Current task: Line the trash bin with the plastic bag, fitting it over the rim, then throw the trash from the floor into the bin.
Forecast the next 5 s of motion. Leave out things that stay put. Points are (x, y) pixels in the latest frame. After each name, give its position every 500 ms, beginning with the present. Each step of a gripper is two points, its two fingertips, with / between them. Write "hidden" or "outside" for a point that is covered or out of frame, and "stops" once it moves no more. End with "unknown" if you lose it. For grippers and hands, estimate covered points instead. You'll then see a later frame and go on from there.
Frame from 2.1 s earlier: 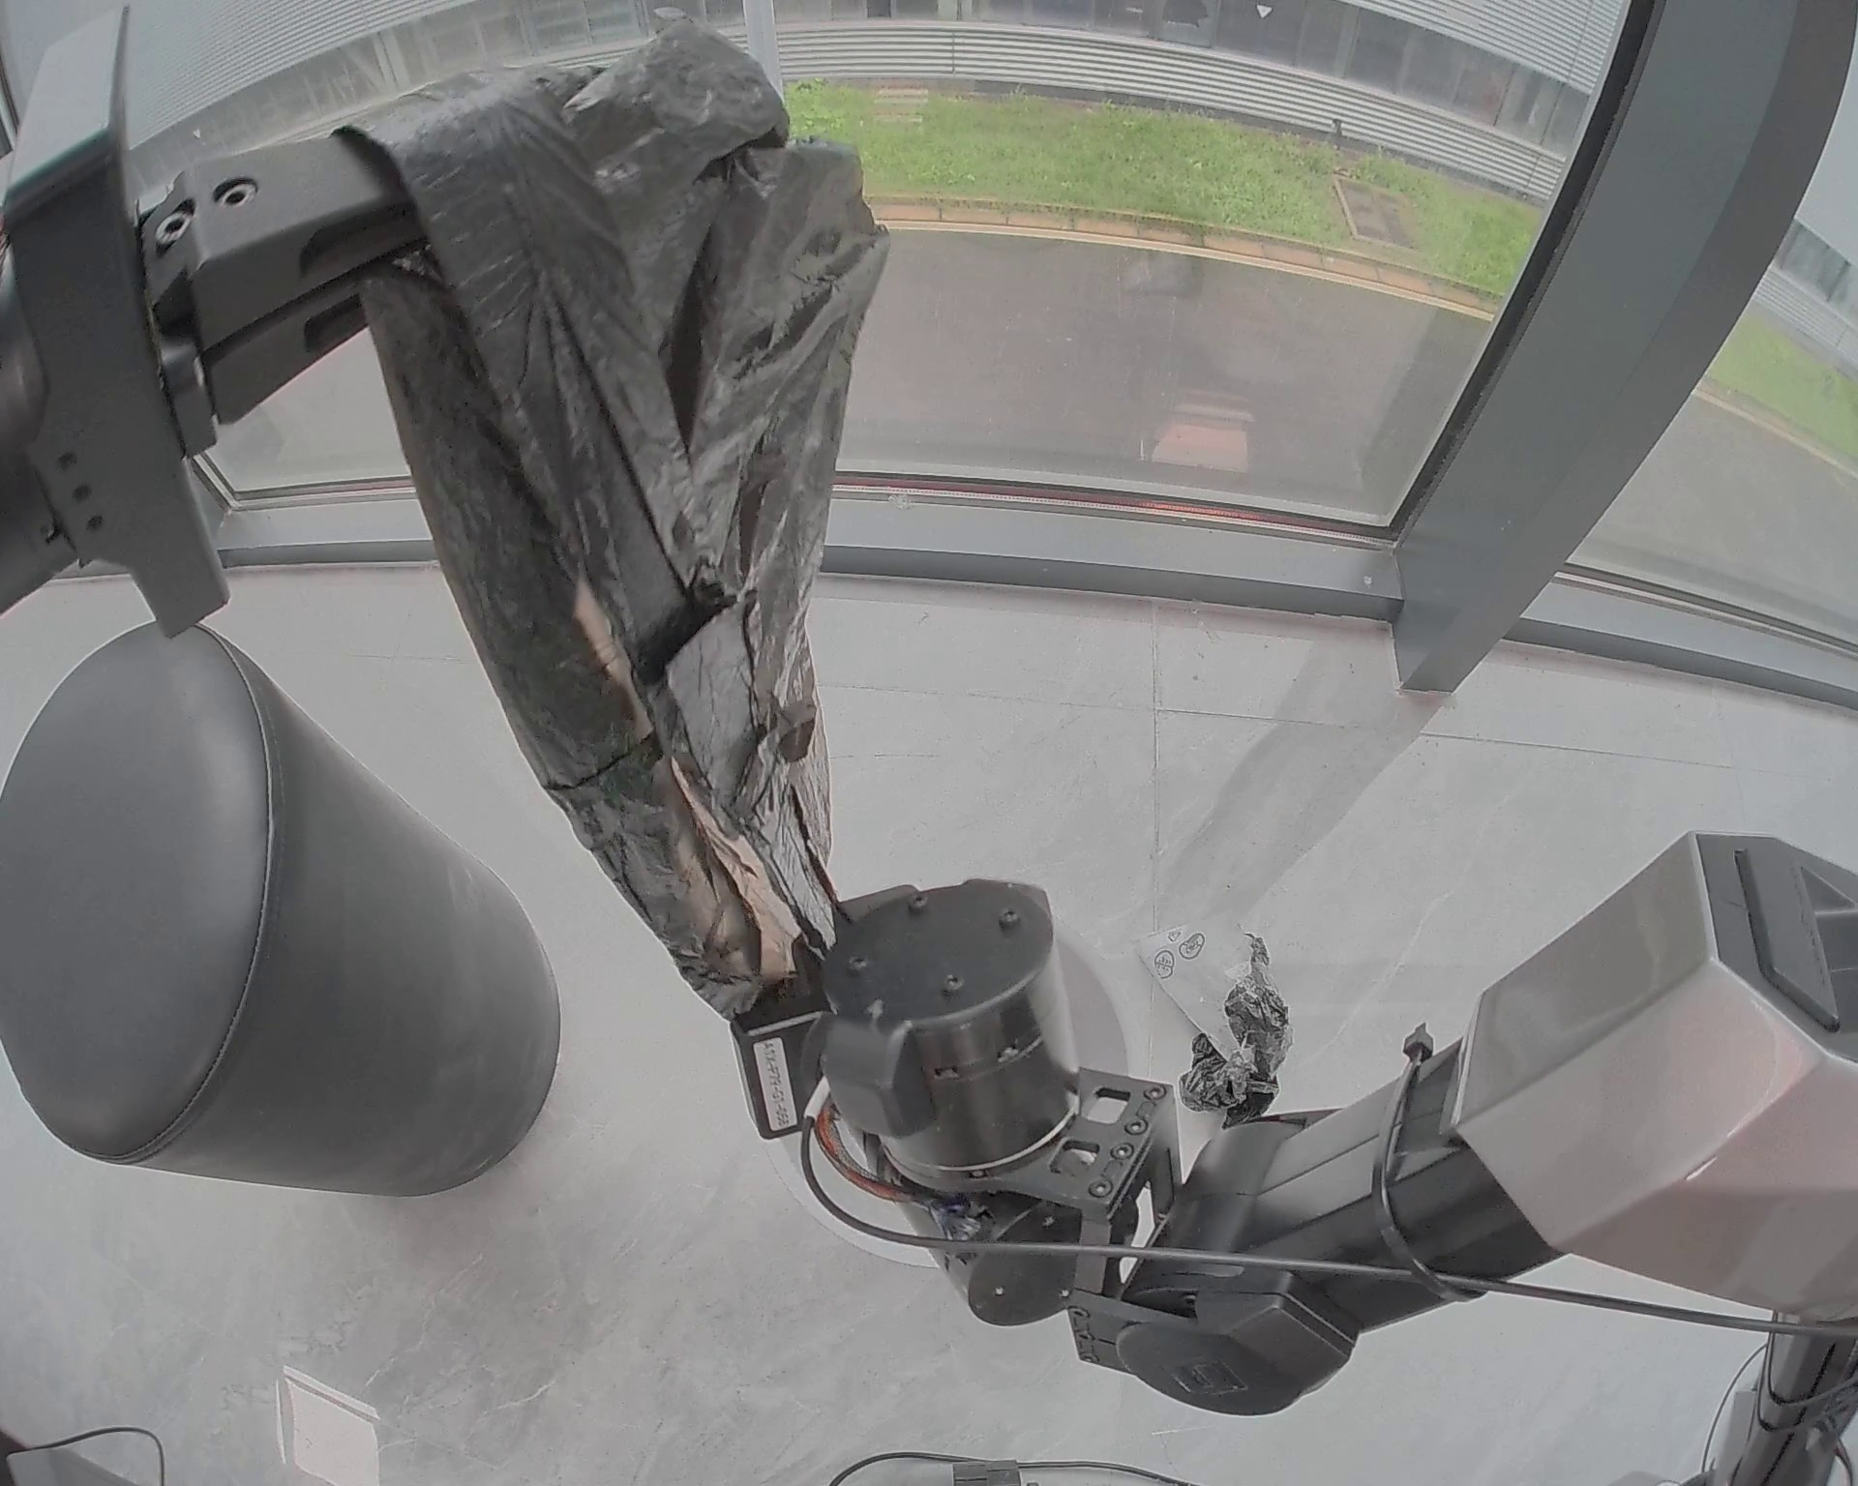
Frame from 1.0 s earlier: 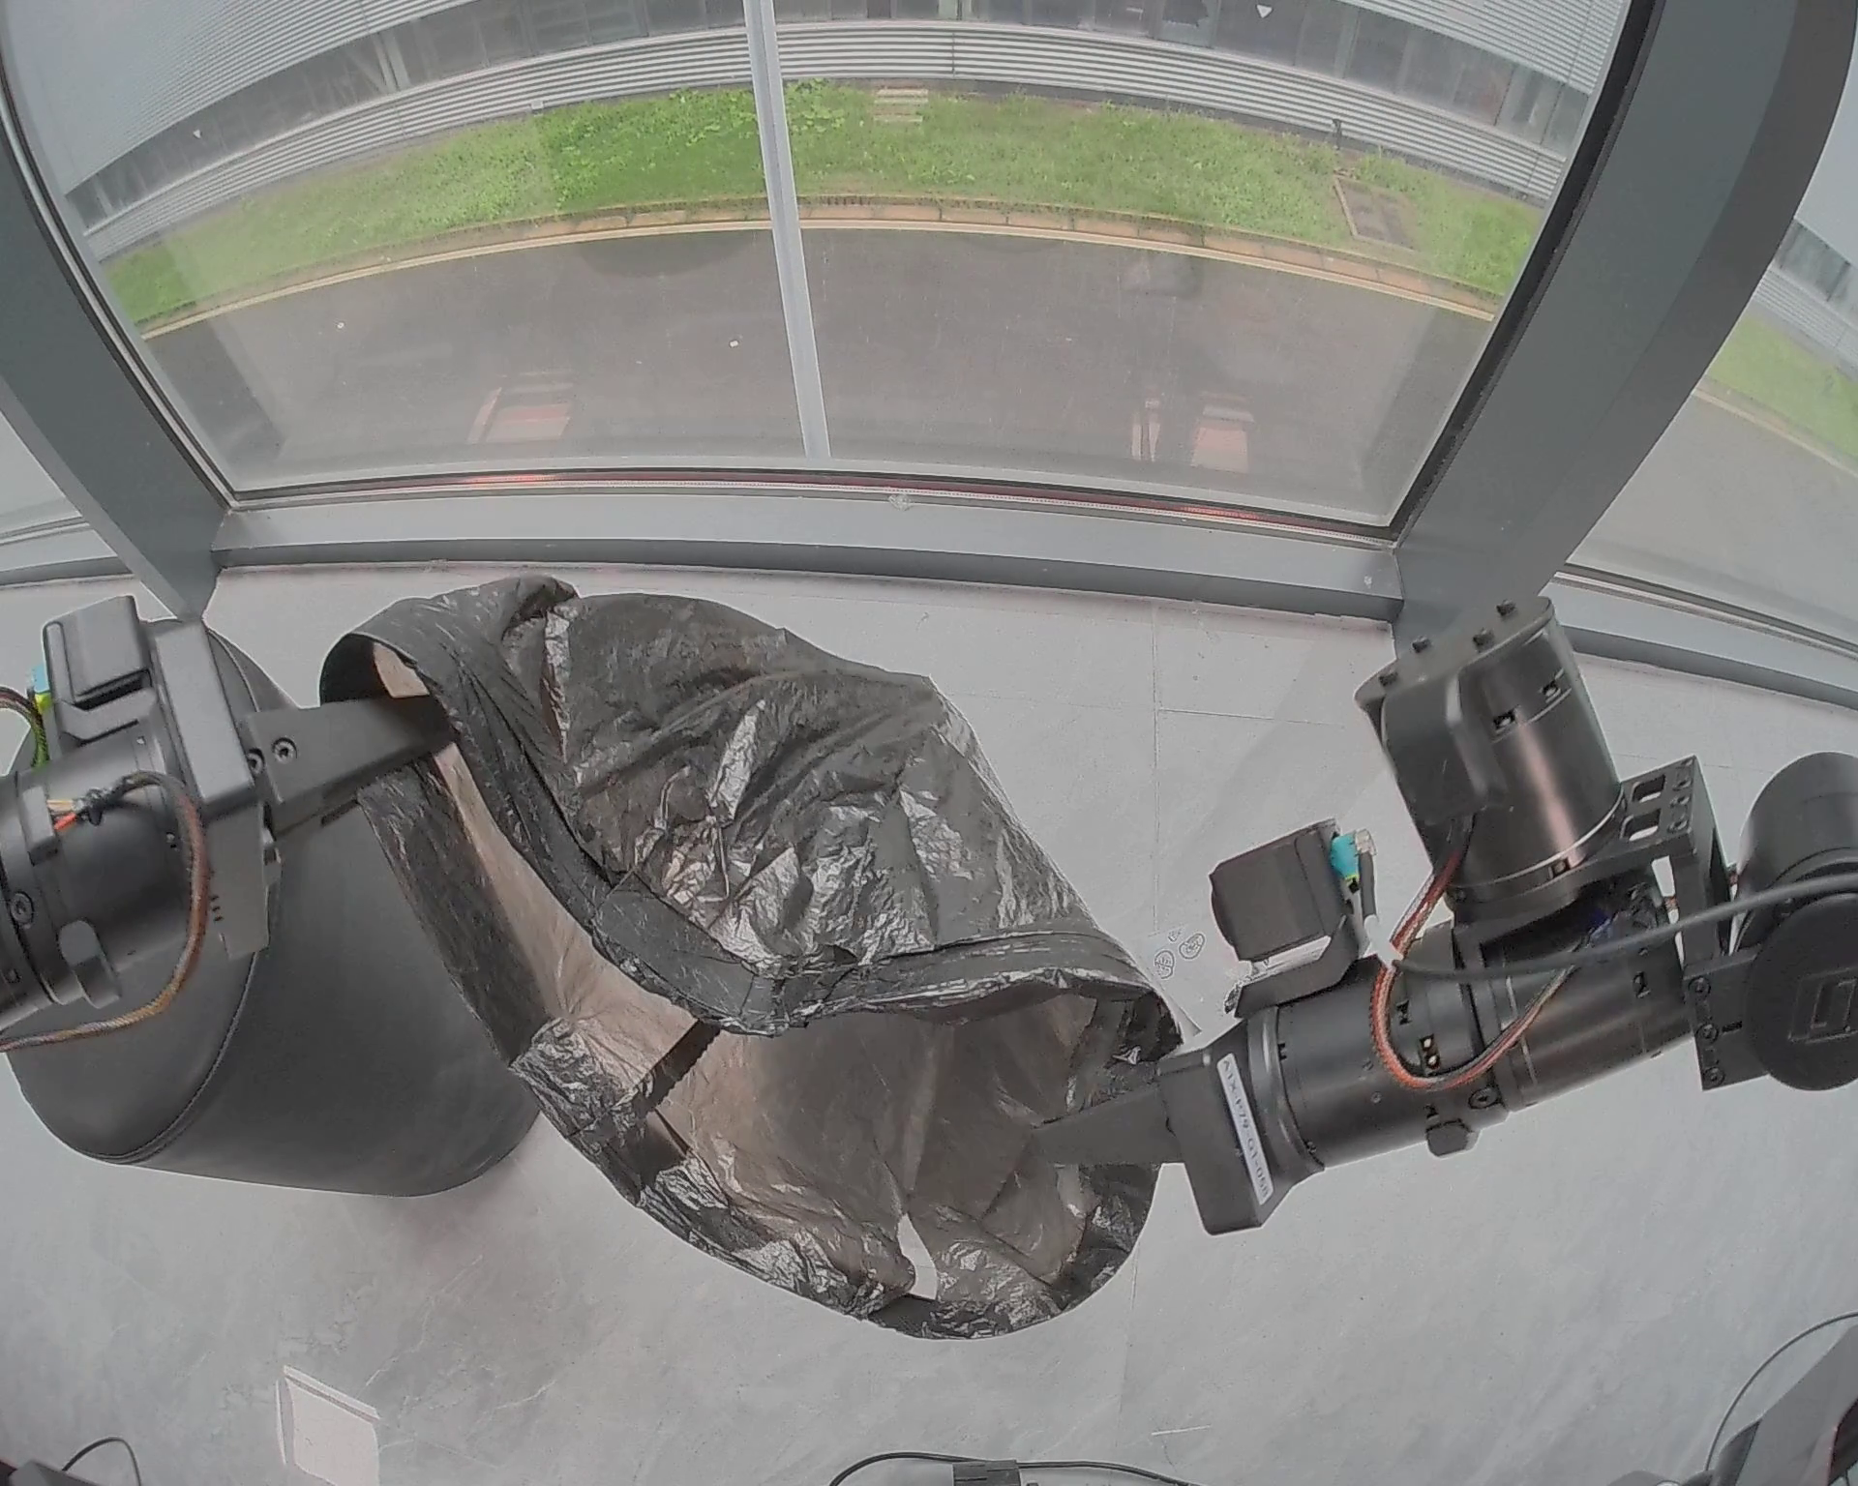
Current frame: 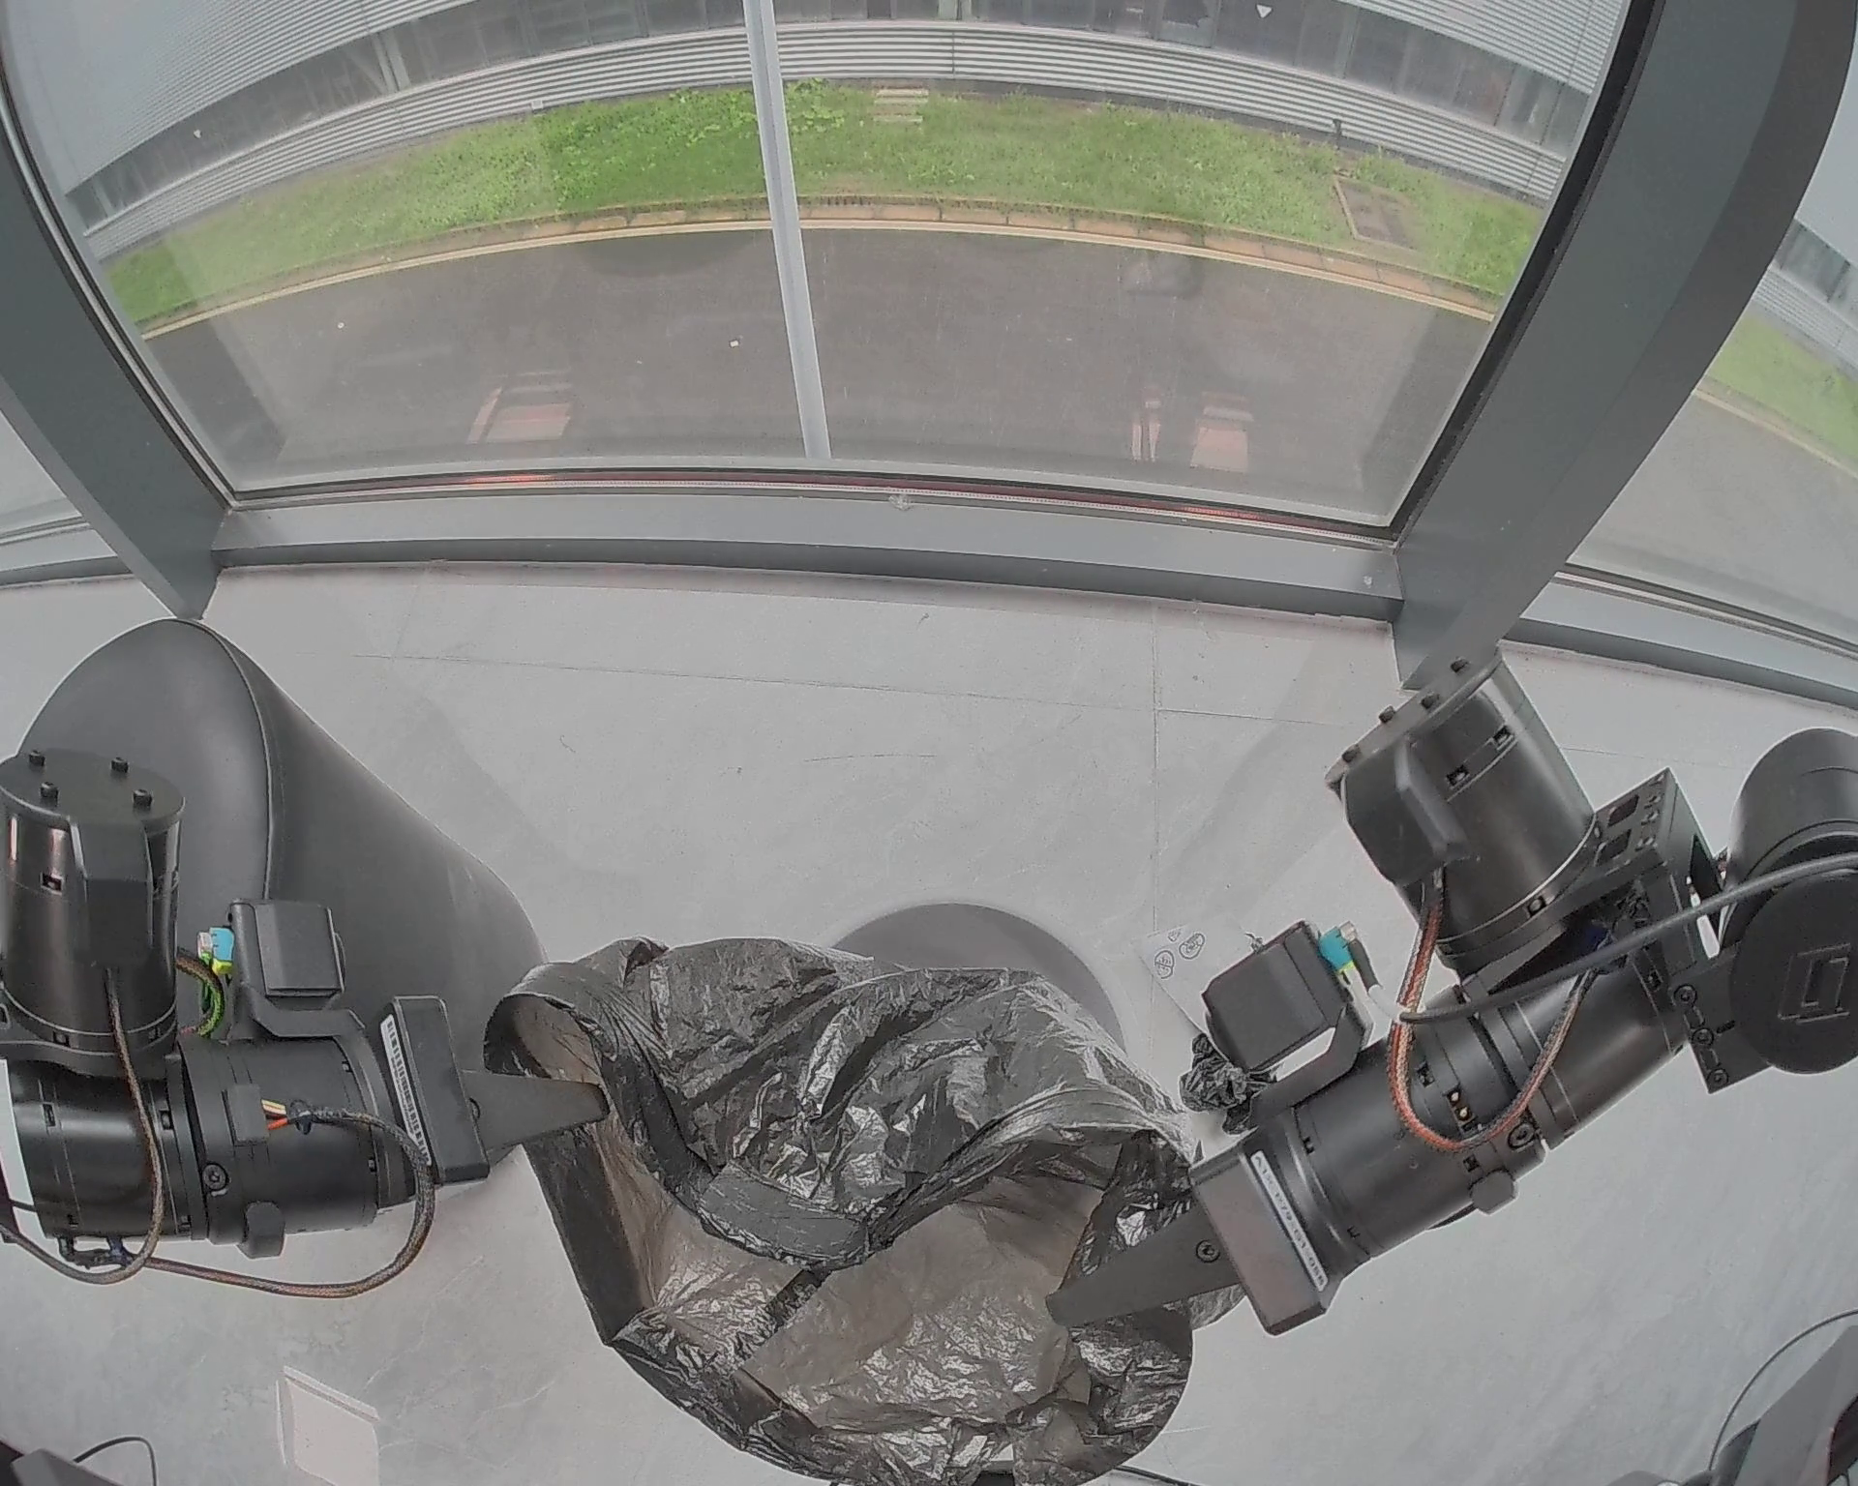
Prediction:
black plastic bag: (865, 1190) (845, 1155) (863, 1126) (882, 1097) (897, 1084) (912, 1074) (931, 1088) (950, 1103) (970, 1117) stops
robot's left gripper: (605, 1120)/(612, 1117) (643, 1118)/(651, 1114) (680, 1091)/(687, 1087) (712, 1046)/(719, 1042) (752, 1014)/(759, 1009) (777, 1005)/(784, 1001) (784, 1051)/(792, 1047) (802, 1085)/(809, 1081) stops
robot's right gripper: (1060, 1311)/(1067, 1305) (975, 1230)/(982, 1227) (953, 1195)/(960, 1193) (978, 1152)/(984, 1151) (1005, 1092)/(1011, 1091) (1033, 1088)/(1039, 1088) (1115, 1178)/(1120, 1176) (1124, 1164)/(1129, 1162) (1144, 1147)/(1149, 1145) (1124, 1140)/(1204, 1113) (1111, 1065)/(1217, 1024)

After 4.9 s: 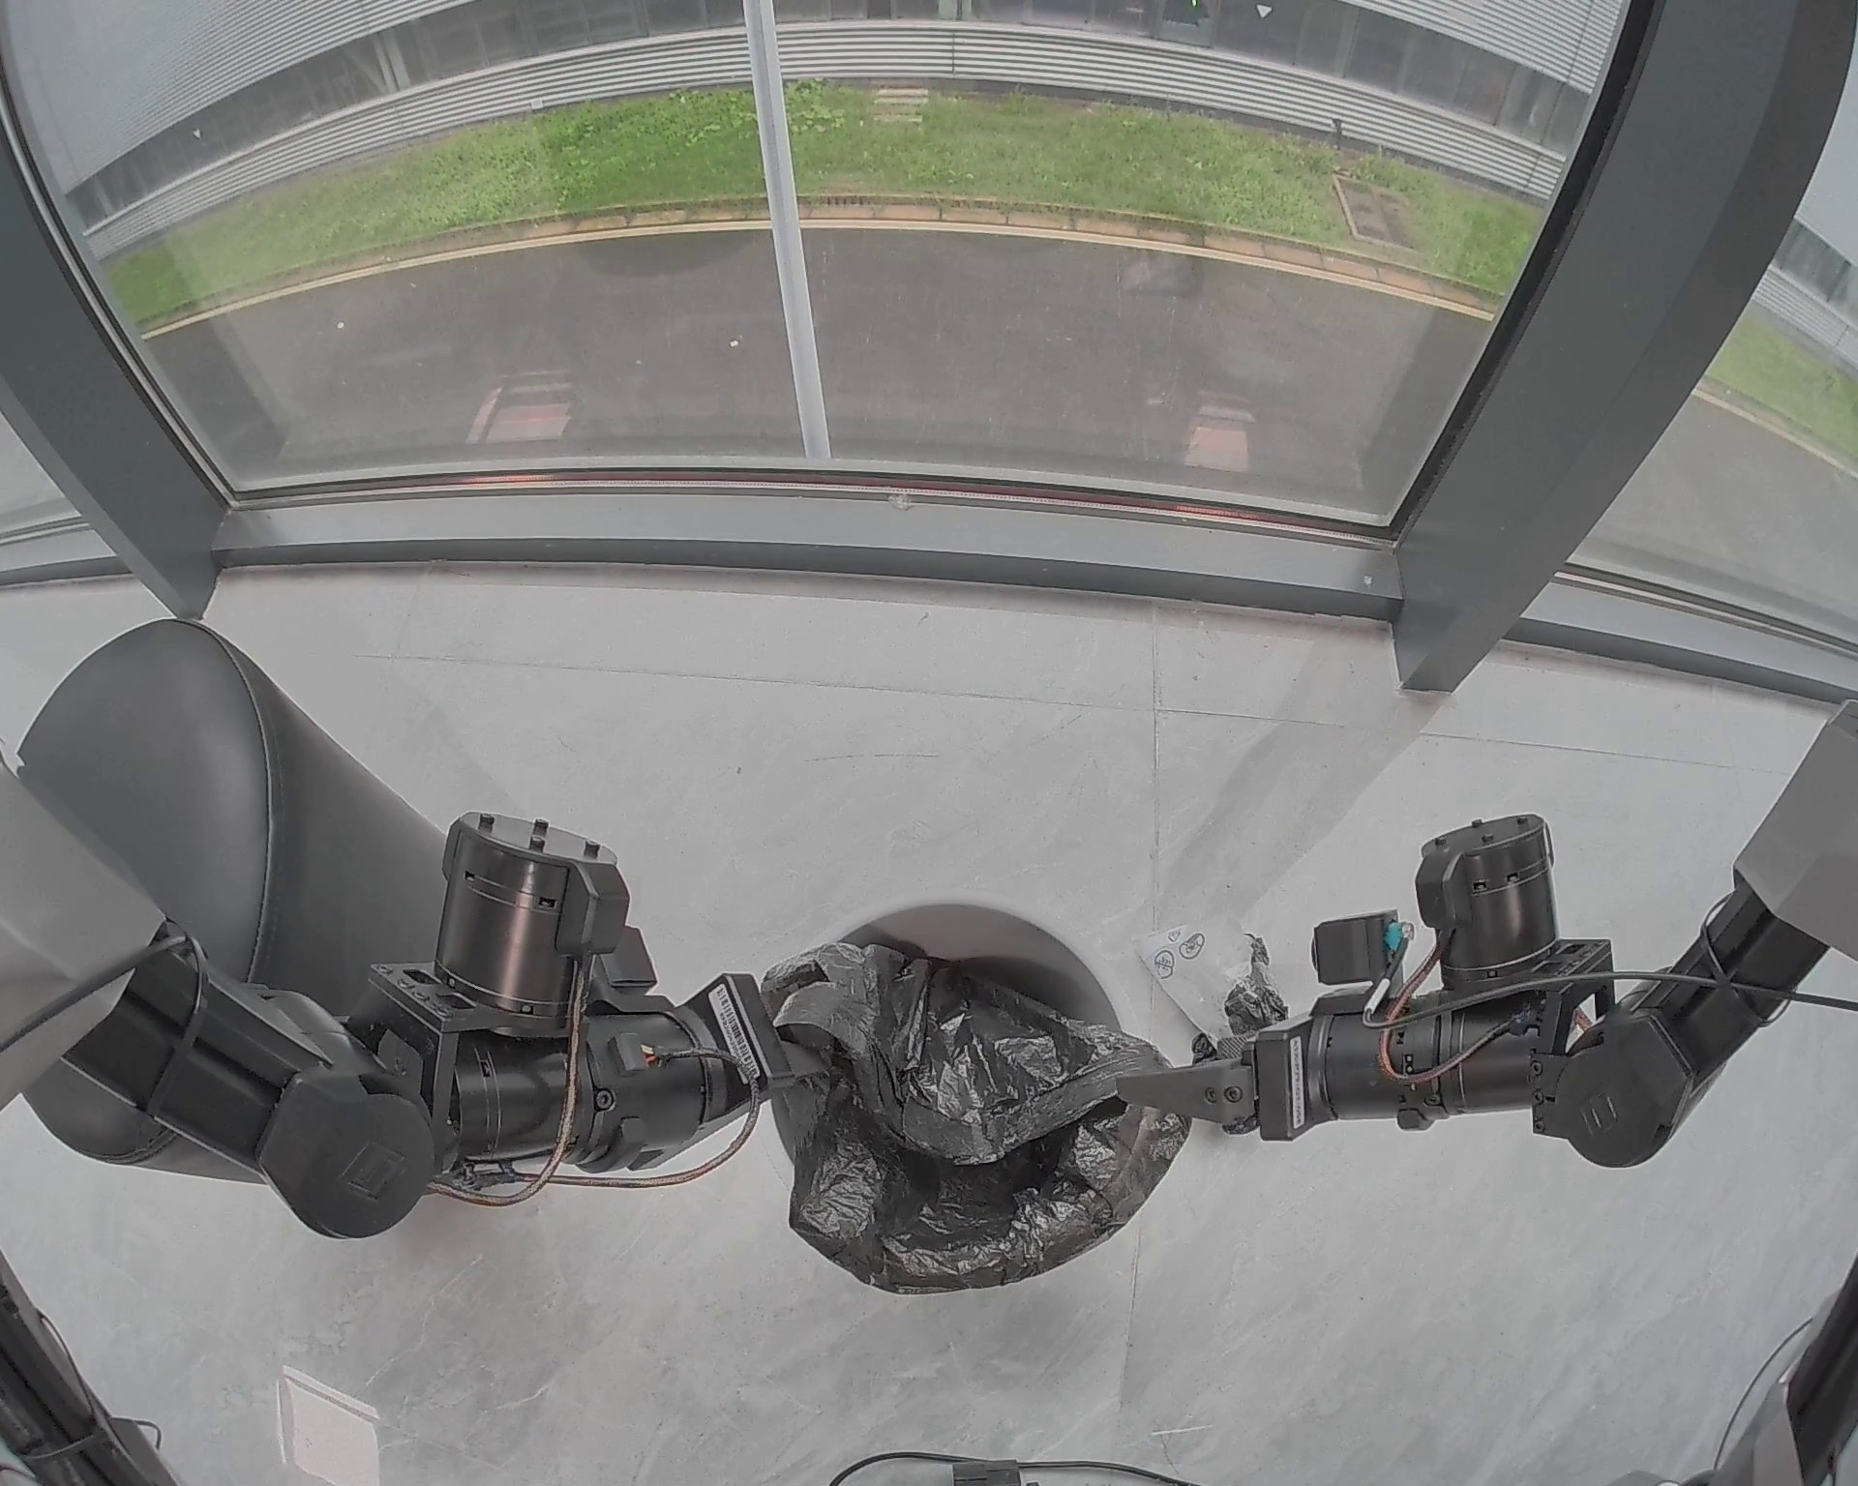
black plastic bag: (970, 1117) (958, 1117) (954, 1116) (950, 1113) (946, 1105) (944, 1089) (945, 1077) (948, 1069) stops
robot's left gripper: (815, 1083)/(822, 1078) (810, 1075)/(817, 1071) (810, 1071)/(816, 1067) (810, 1072)/(817, 1068) (809, 1074)/(816, 1069) (798, 1063)/(805, 1059) (776, 994)/(782, 990) (777, 1013)/(783, 1009) (720, 1039)/(820, 1004) (653, 980)/(791, 969) (655, 1010)/(787, 1001)
robot's right gripper: (1126, 1086)/(1222, 1049) (962, 1081)/(1113, 1004) (886, 1186)/(1024, 1093) (905, 1115)/(1048, 1029) (902, 1057)/(1049, 974) (978, 955)/(1129, 886) (1008, 865)/(1161, 811) (1011, 862)/(1161, 812) stops

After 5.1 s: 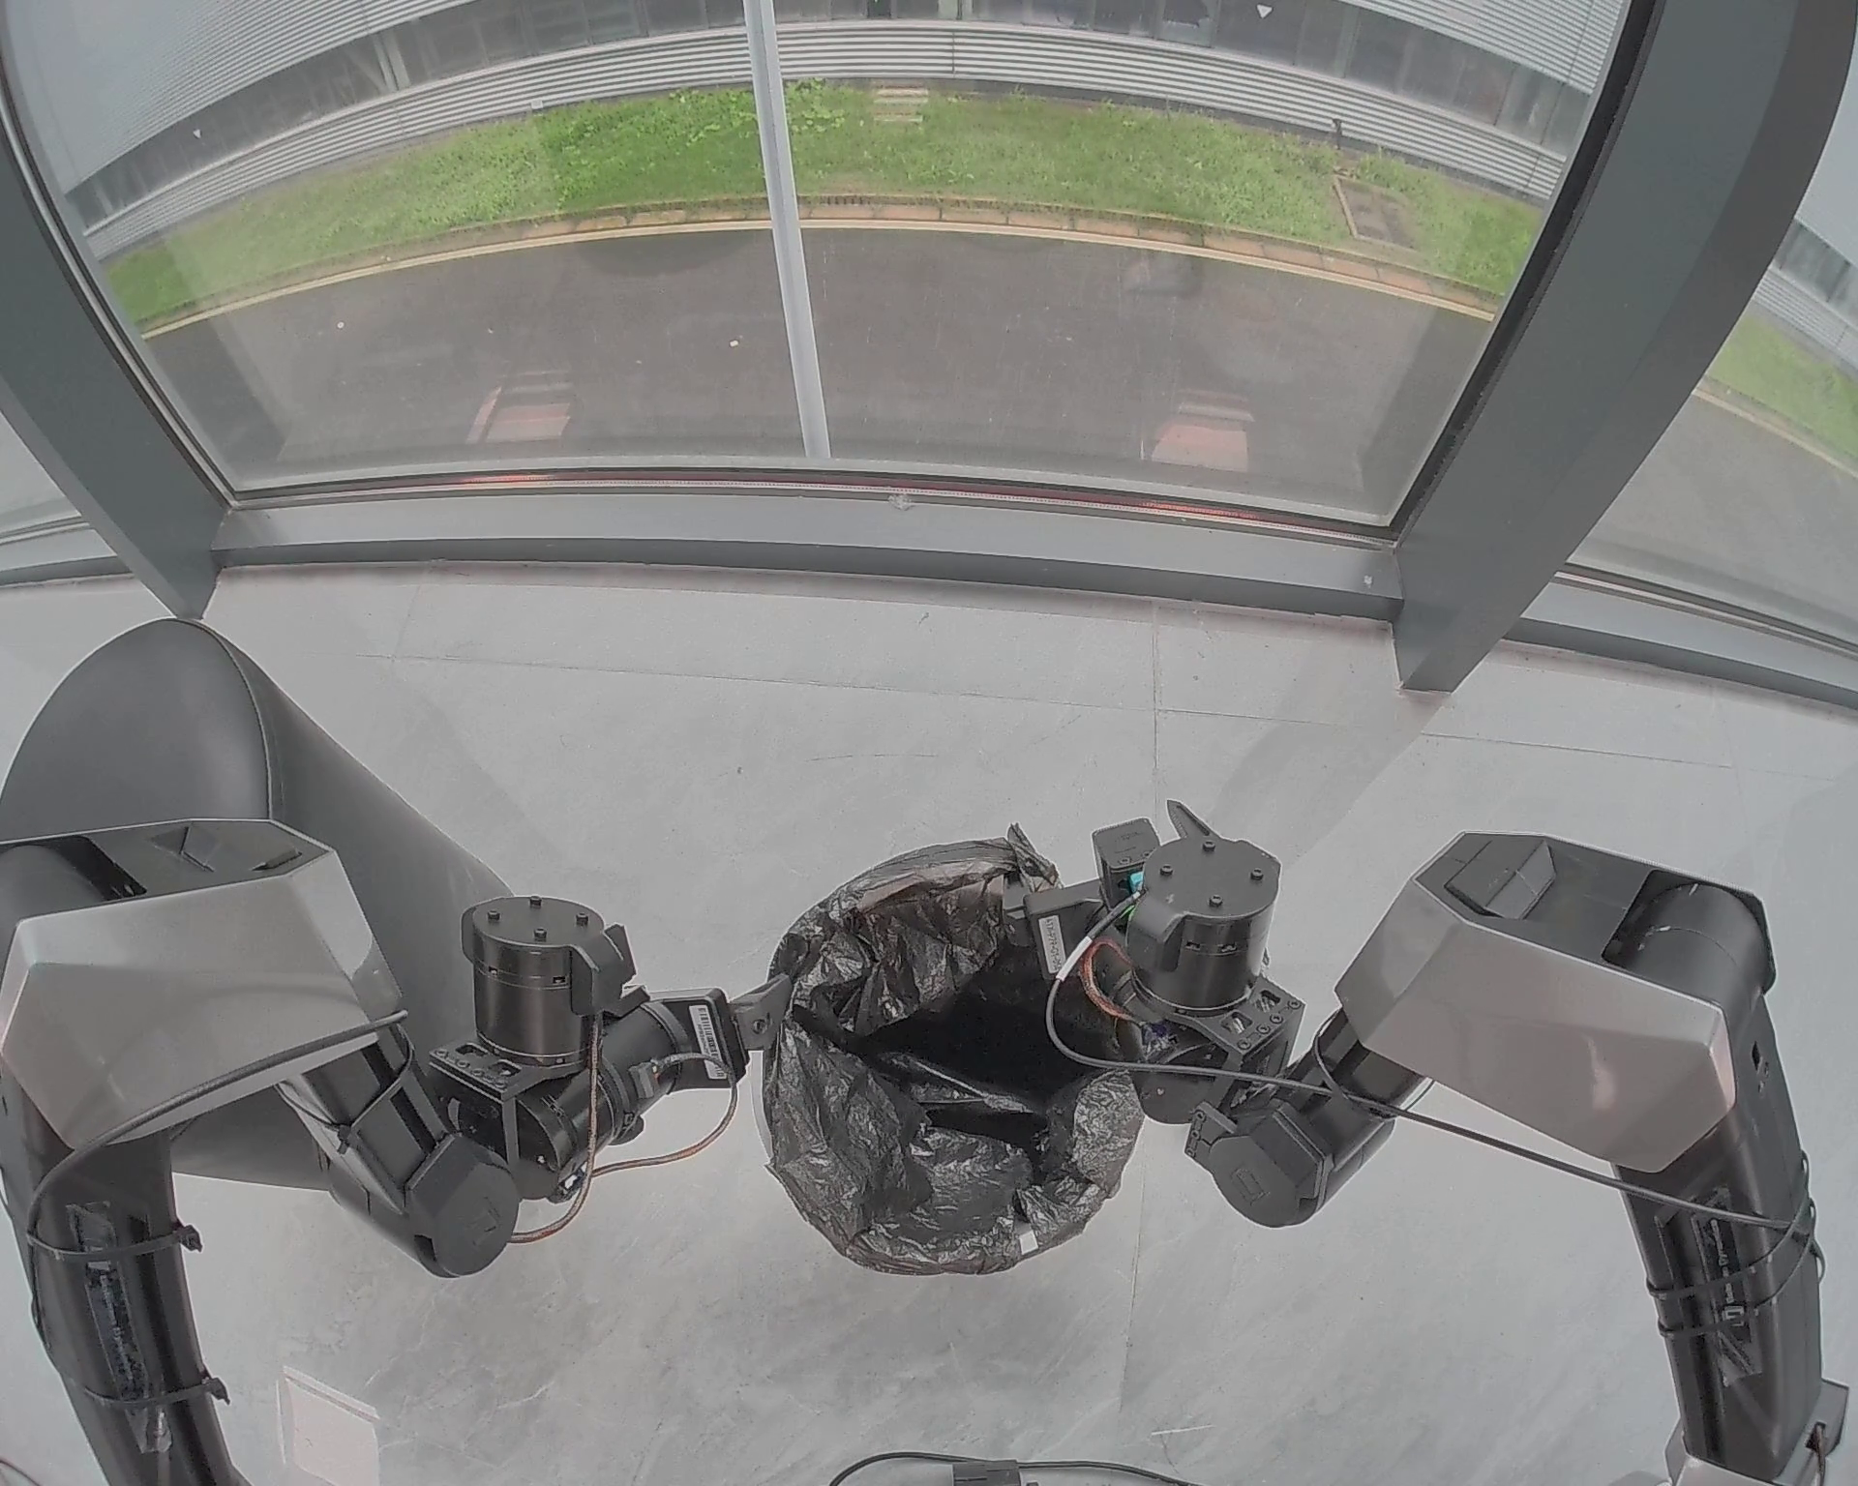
robot's left gripper: (653, 1010)/(785, 1002) (648, 1017)/(778, 1007) (648, 1021)/(778, 1011) (648, 1010)/(778, 998) (639, 1009)/(766, 994) (640, 1007)/(767, 991) (641, 990)/(770, 971) (657, 982)/(790, 962) stops
robot's right gripper: (1020, 851)/(1168, 812) (1042, 830)/(1184, 801) (1042, 835)/(1184, 805) (1027, 831)/(1173, 808) (1025, 836)/(1174, 818) (1037, 839)/(1184, 819) (1033, 833)/(1184, 809) (1014, 879)/(1162, 867) (994, 866)/(1145, 851) (943, 869)/(1094, 849) (916, 855)/(1064, 830)

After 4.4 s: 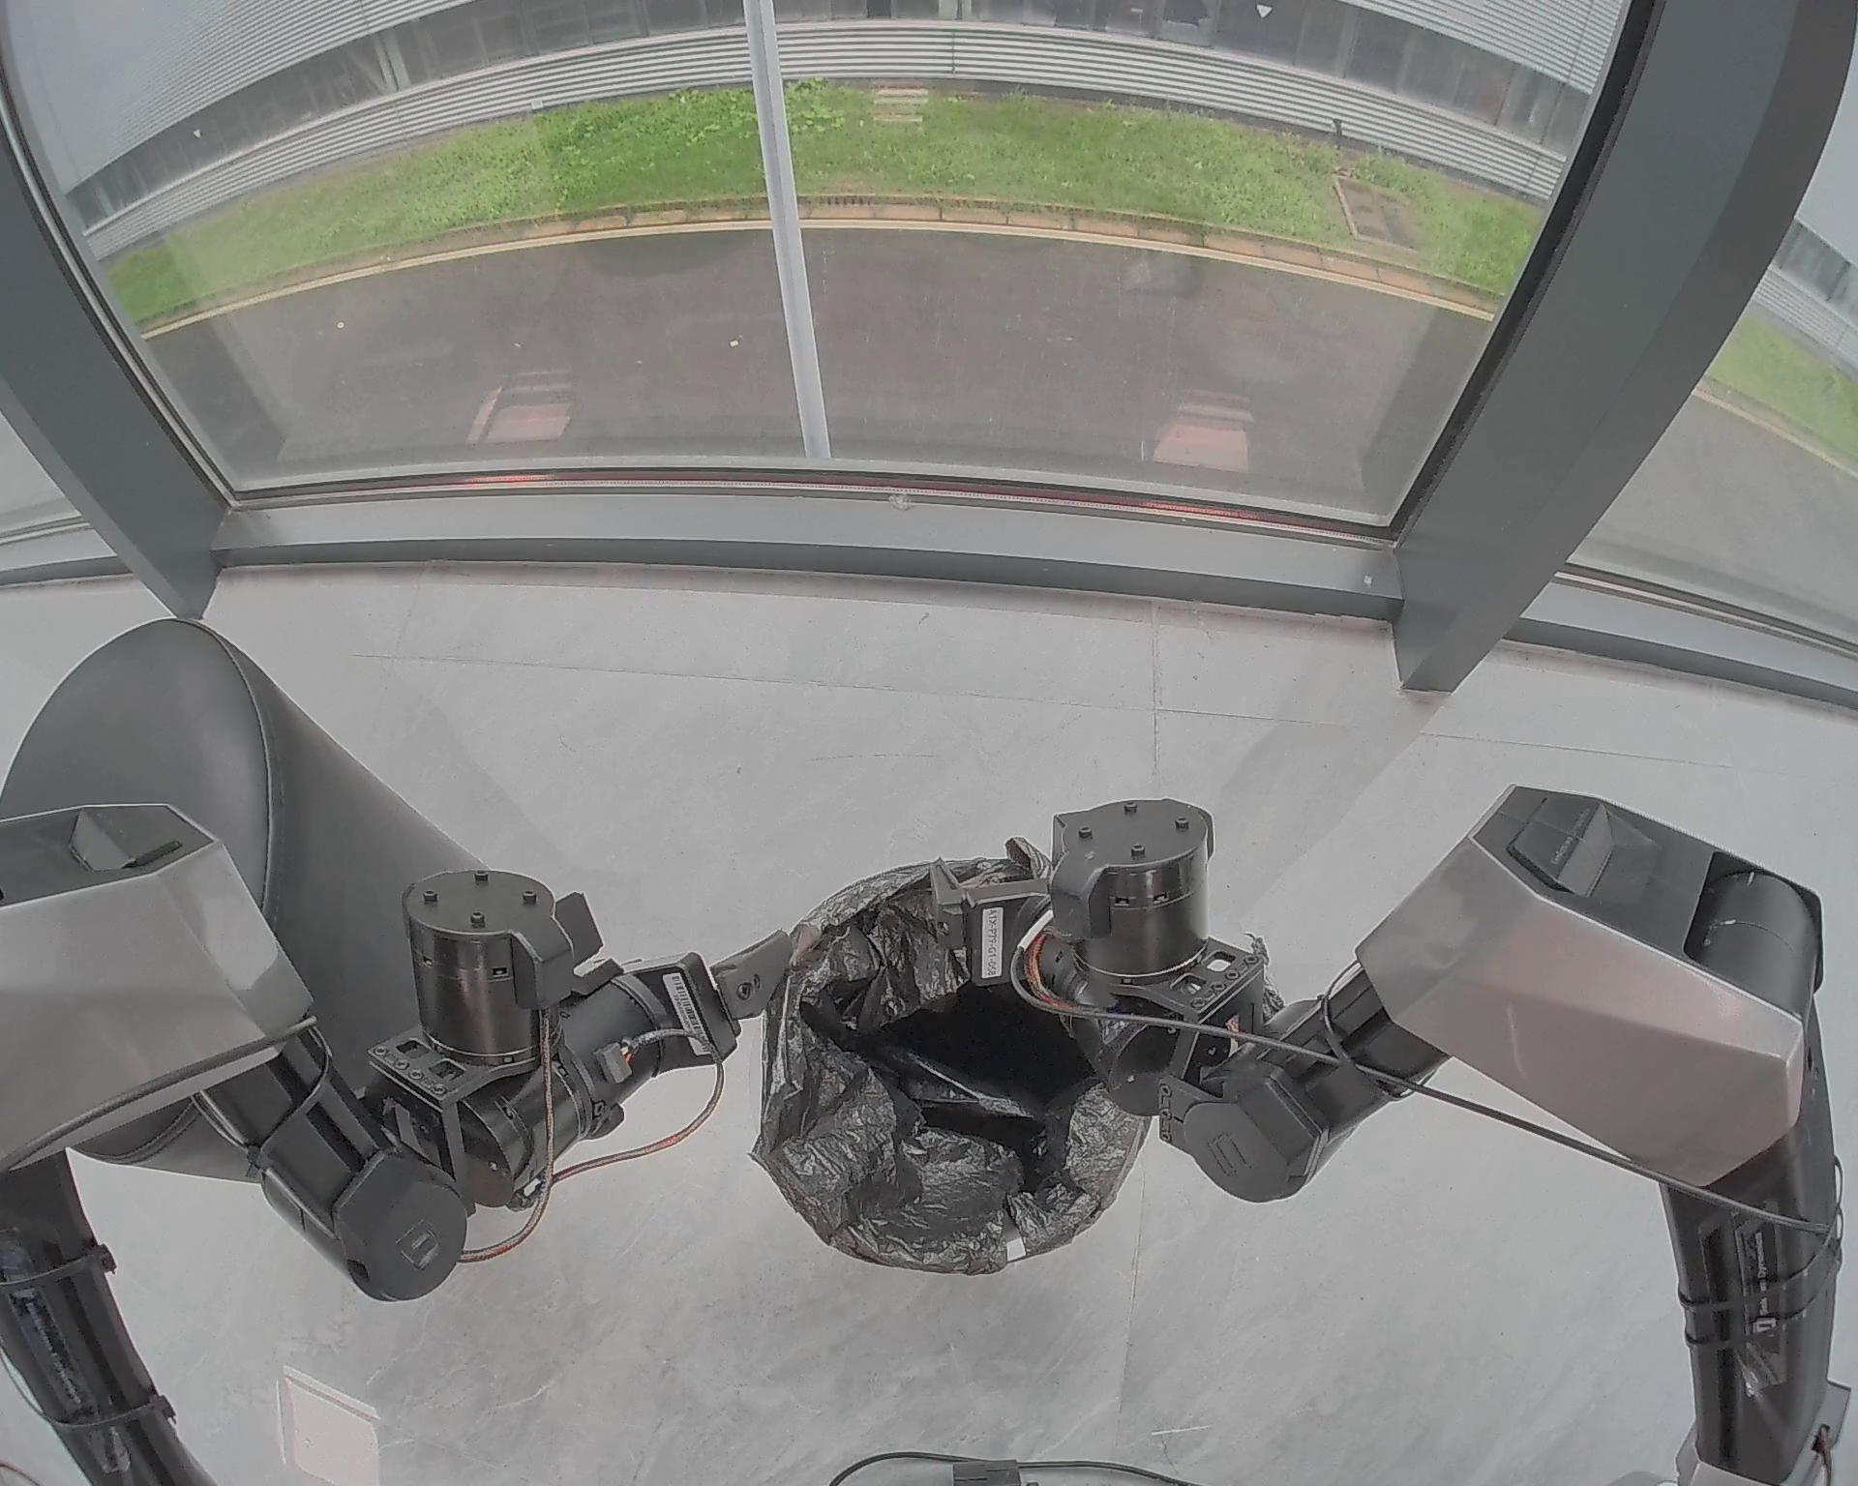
robot's left gripper: (652, 985)/(786, 960) (652, 986)/(785, 961) (654, 990)/(787, 965) (670, 996)/(806, 974) (706, 1025)/(844, 1028) (704, 1012)/(837, 1016) (664, 984)/(790, 978) (643, 993)/(767, 984) (664, 1030)/(781, 1013) (668, 1048)/(784, 1031) (620, 1051)/(744, 1032)
robot's right gripper: (946, 867)/(1098, 849) (922, 857)/(1071, 832) (898, 856)/(1044, 831) (913, 835)/(1063, 811) (948, 806)/(1111, 785) (979, 774)/(1140, 763) stops

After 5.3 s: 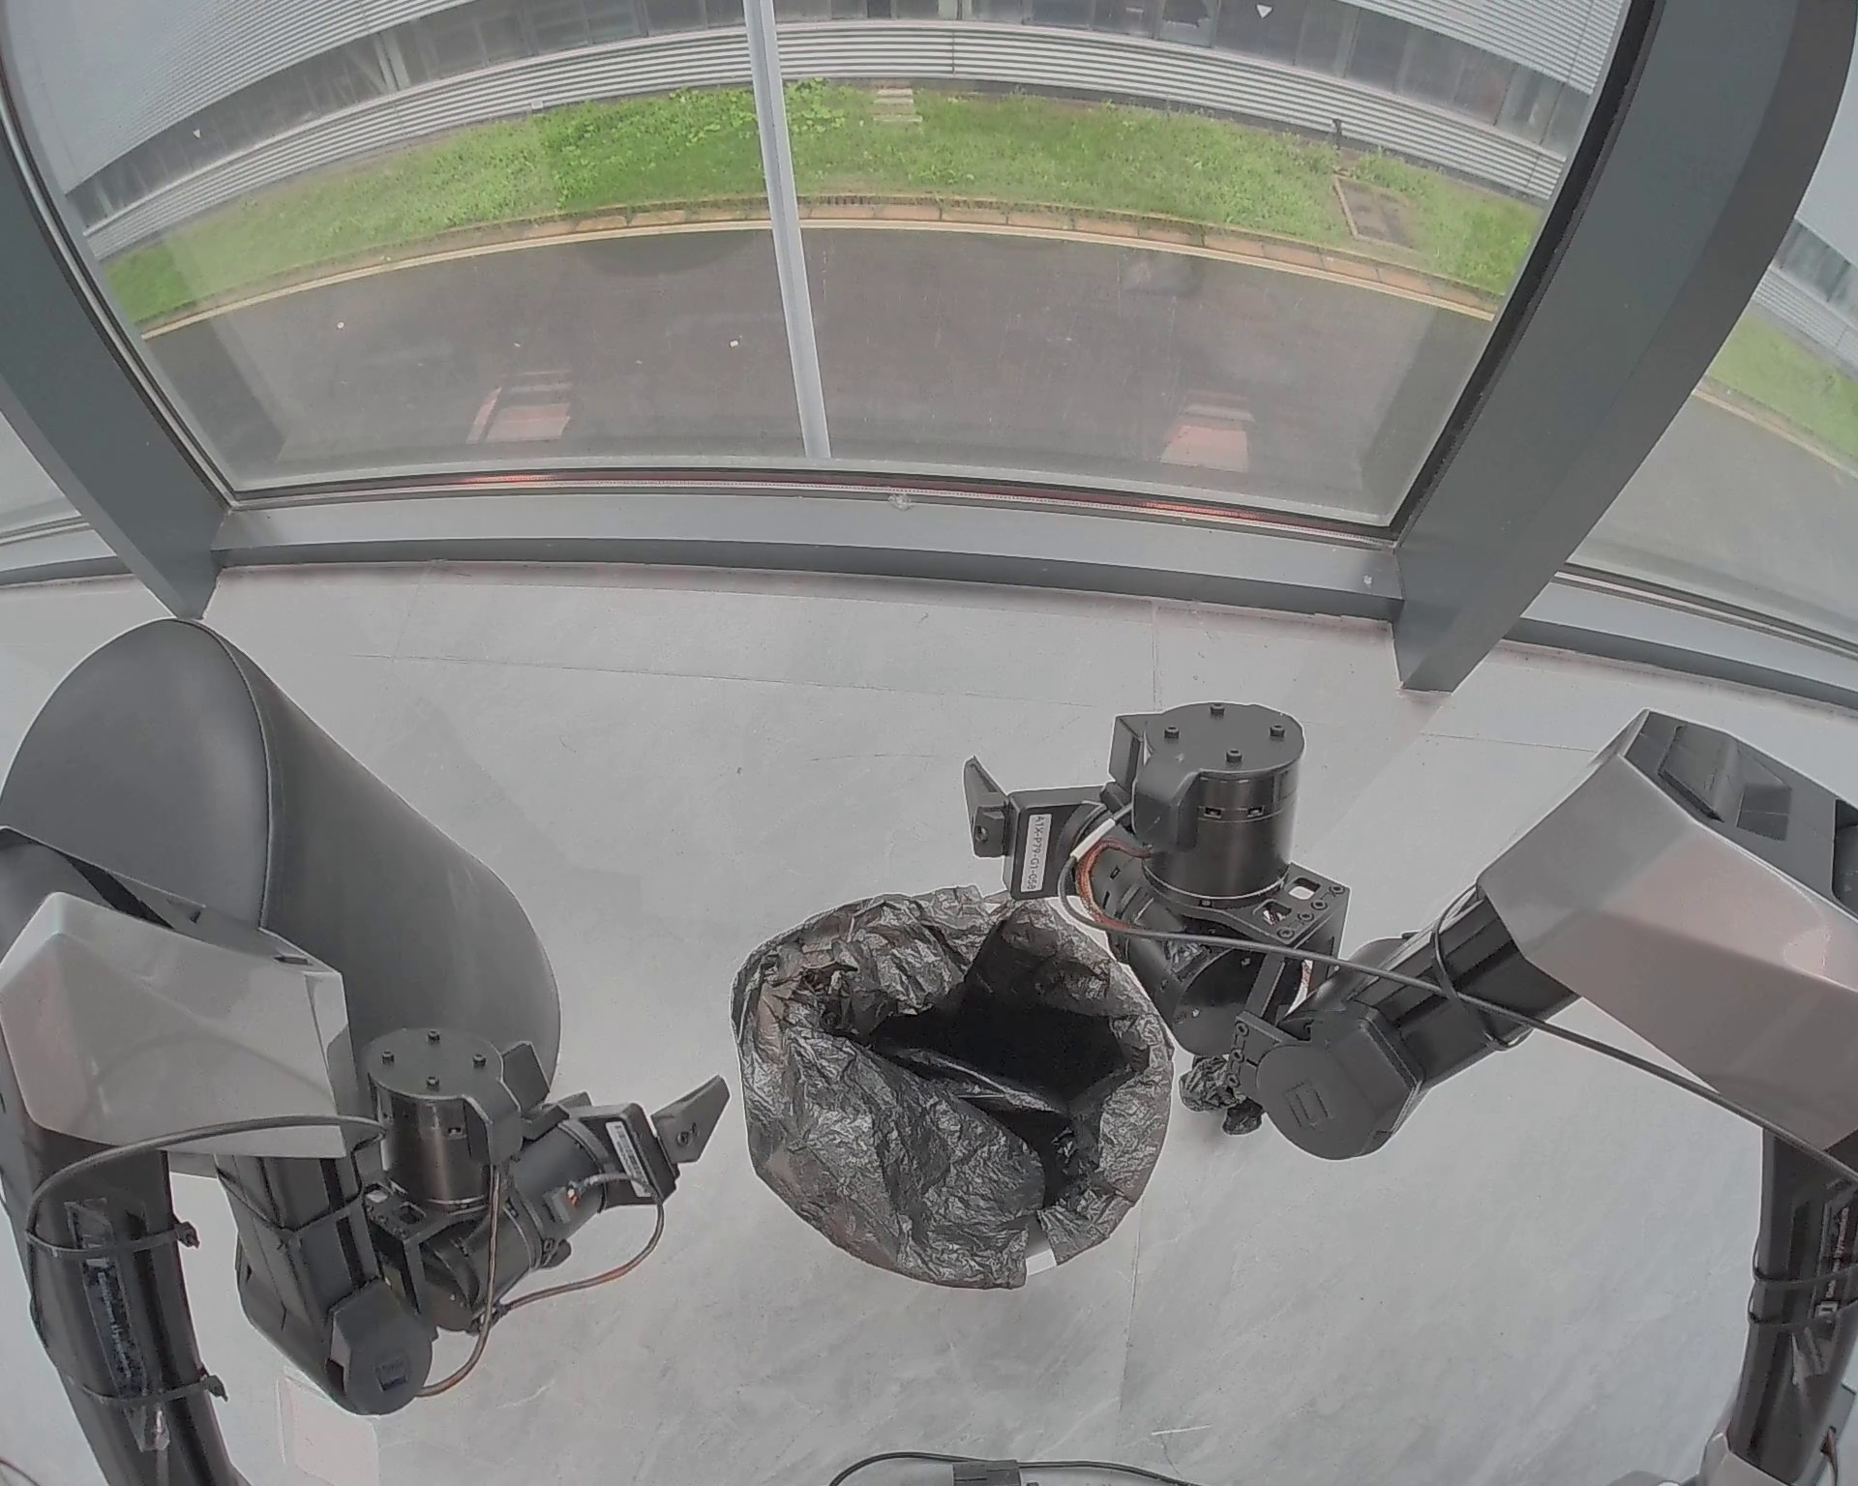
robot's left gripper: (595, 1116)/(722, 1103) (653, 1187)/(784, 1180) (658, 1176)/(784, 1166) (640, 1193)/(769, 1183) (676, 1185)/(808, 1178) (624, 1119)/(754, 1100) (576, 1059)/(703, 1034) (597, 1096)/(722, 1076) (603, 1115)/(727, 1097) (620, 1128)/(741, 1110) (607, 1116)/(726, 1095)

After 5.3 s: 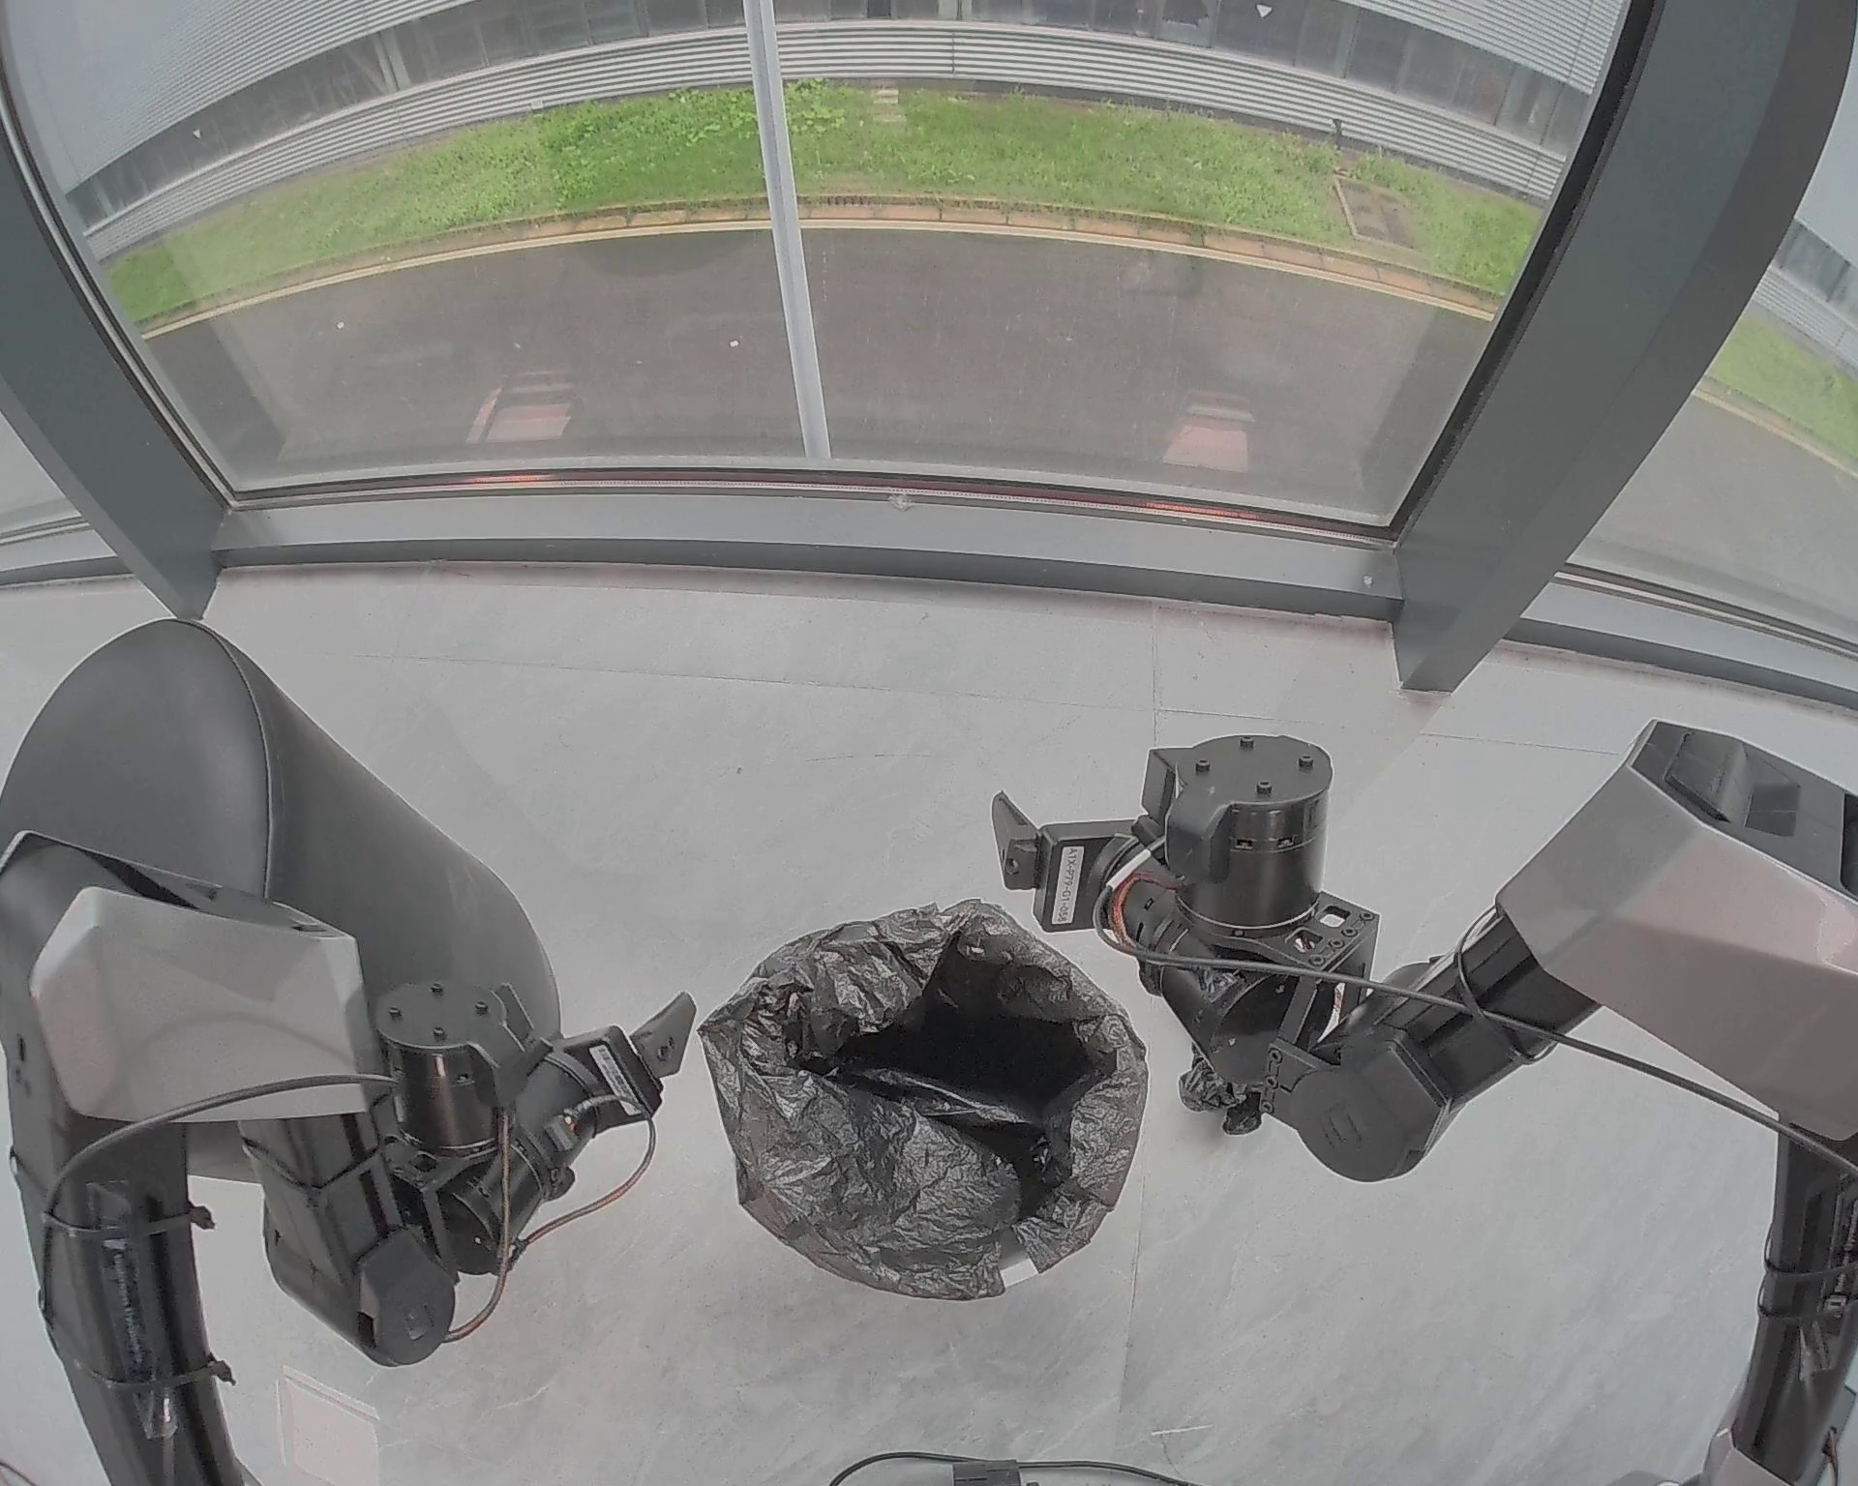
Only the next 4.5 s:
robot's left gripper: (569, 1056)/(688, 1023) (517, 987)/(634, 940) (507, 976)/(624, 928) (512, 984)/(629, 936) (513, 991)/(629, 943) (509, 992)/(625, 945) (502, 994)/(619, 947) (507, 996)/(623, 950) (509, 1002)/(625, 956) (517, 1016)/(633, 972)
robot's right gripper: (1006, 805)/(1164, 799) (869, 980)/(1033, 940) (821, 1015)/(975, 974) (842, 1000)/(989, 966) (865, 978)/(1009, 946) (826, 1068)/(988, 1011) (988, 1104)/(1158, 1030) (1254, 1045)/(1382, 983) (1230, 997)/(1343, 945) (1190, 1004)/(1295, 955)

